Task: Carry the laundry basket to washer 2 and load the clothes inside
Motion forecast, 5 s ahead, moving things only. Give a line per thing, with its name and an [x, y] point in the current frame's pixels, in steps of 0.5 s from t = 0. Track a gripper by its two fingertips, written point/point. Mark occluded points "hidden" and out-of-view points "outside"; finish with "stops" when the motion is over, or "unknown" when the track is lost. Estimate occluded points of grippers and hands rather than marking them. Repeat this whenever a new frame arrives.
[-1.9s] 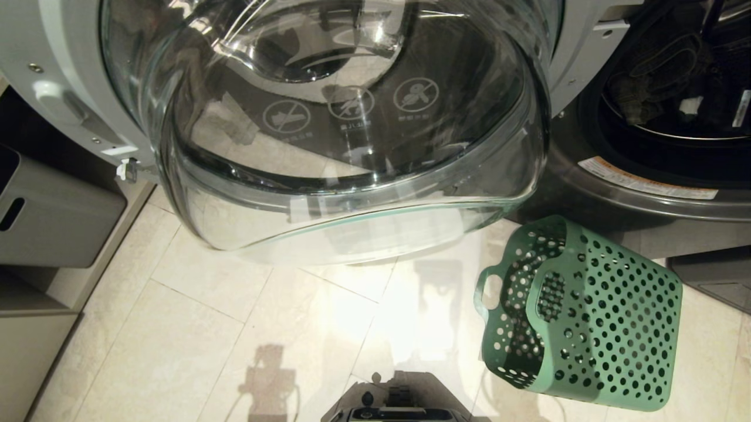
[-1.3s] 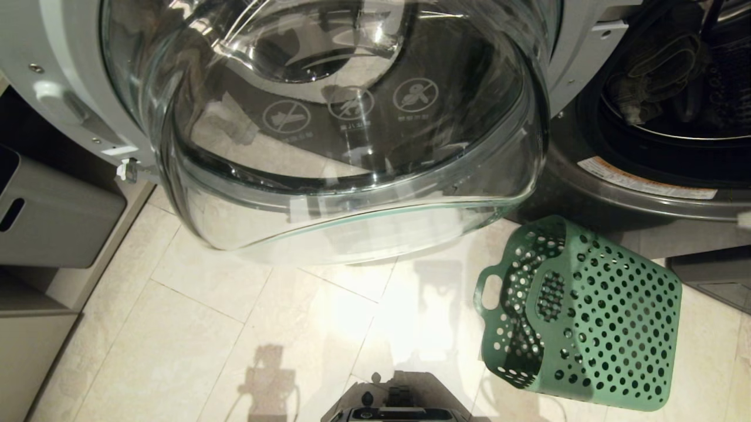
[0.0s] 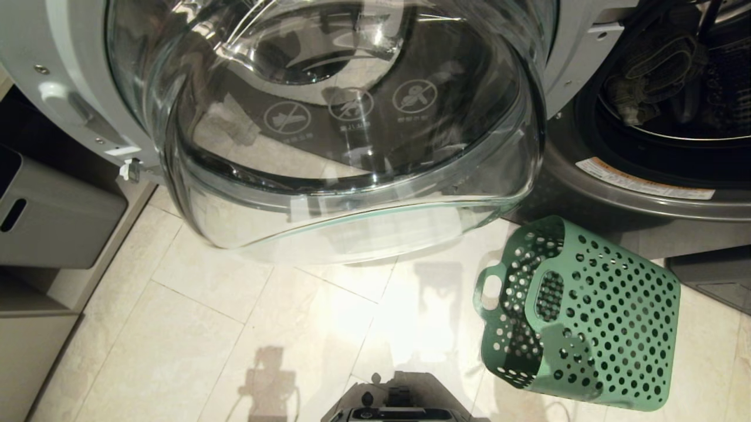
green perforated laundry basket: [581, 314] [581, 314] [581, 314] [581, 314] [581, 314] [578, 317] [571, 328] [563, 341] [557, 354] [554, 368] [550, 381]

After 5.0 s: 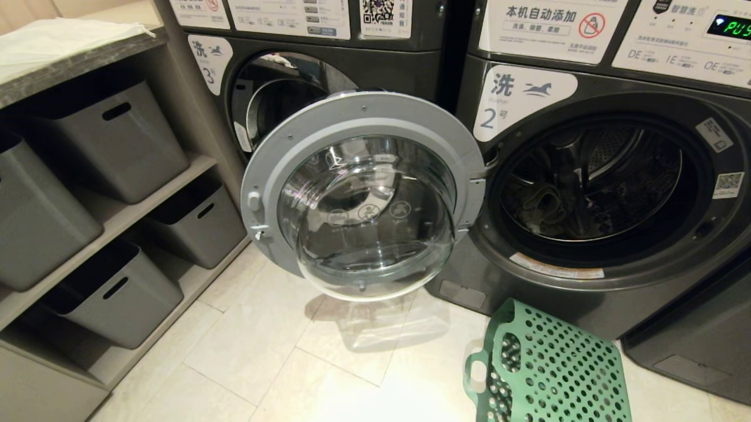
green perforated laundry basket: [550, 381] [550, 385] [536, 378] [518, 369] stops
robot's right gripper: outside outside outside outside outside outside outside outside [619, 407]/[621, 407] [539, 389]/[541, 389] [505, 364]/[506, 364]

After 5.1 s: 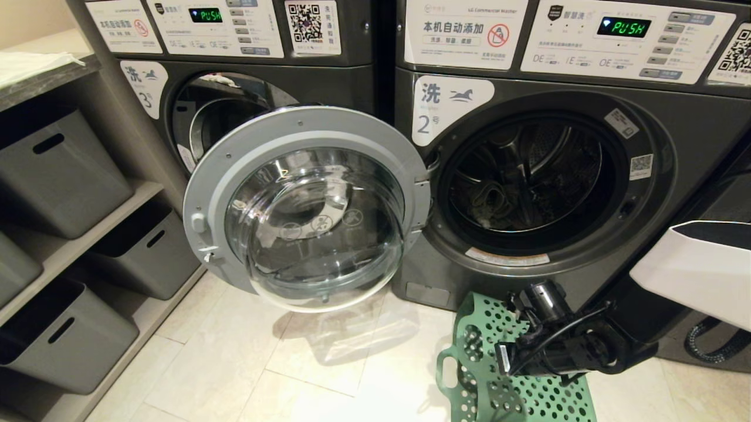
green perforated laundry basket: [519, 369] [519, 369] [519, 369] [519, 369] [519, 369] [519, 369] [519, 370] [524, 372] [534, 376] [555, 383] [568, 387]
robot's right gripper: [503, 361]/[504, 361] [506, 353]/[508, 353] [545, 350]/[547, 350] [583, 363]/[584, 363] [553, 349]/[554, 349] [533, 360]/[534, 360] [523, 366]/[524, 366] [532, 373]/[533, 373] [555, 381]/[557, 381] [603, 388]/[604, 388] [616, 387]/[617, 387]

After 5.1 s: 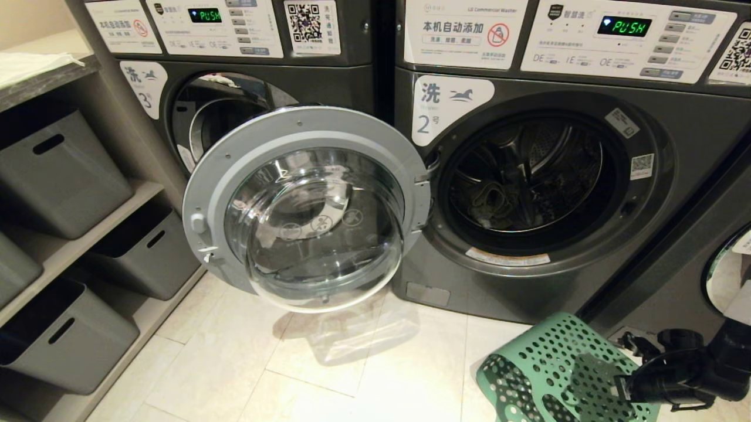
green perforated laundry basket: [568, 387] [568, 387] [568, 387] [568, 387] [568, 387] [567, 388] [564, 400] [571, 400] [593, 394] [618, 389] [634, 388]
robot's right gripper: [613, 390]/[615, 390] [592, 420]/[593, 419] outside outside outside outside outside outside [646, 417]/[655, 418] [685, 410]/[693, 412] [709, 411]/[712, 411]

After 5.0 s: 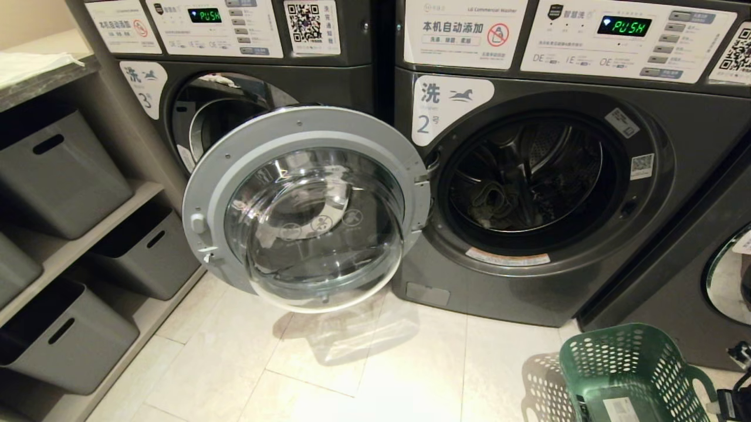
green perforated laundry basket: [634, 388] [648, 390] [661, 393] stops
robot's right gripper: [709, 411]/[712, 411] [709, 408]/[736, 413] [738, 398]/outside outside outside [681, 338]/[684, 338] [686, 421]/[689, 421] outside outside outside outside

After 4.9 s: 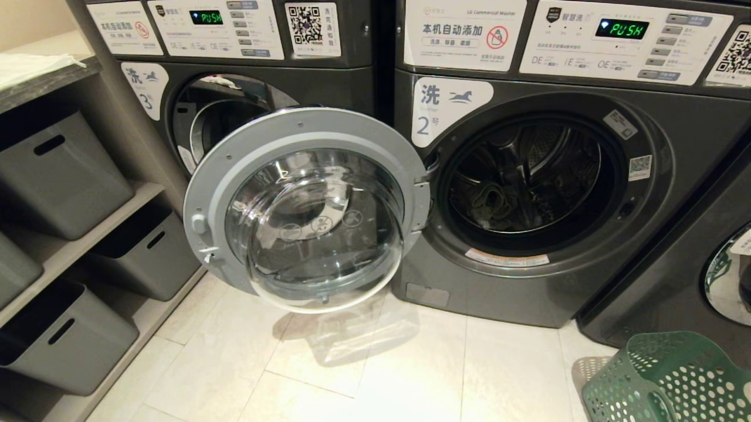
green perforated laundry basket: [667, 395] [667, 395] [667, 397] [672, 404] stops
robot's left gripper: outside outside outside outside outside outside outside outside [74, 117]/[77, 117] [141, 159]/[142, 159] [168, 152]/[169, 152]

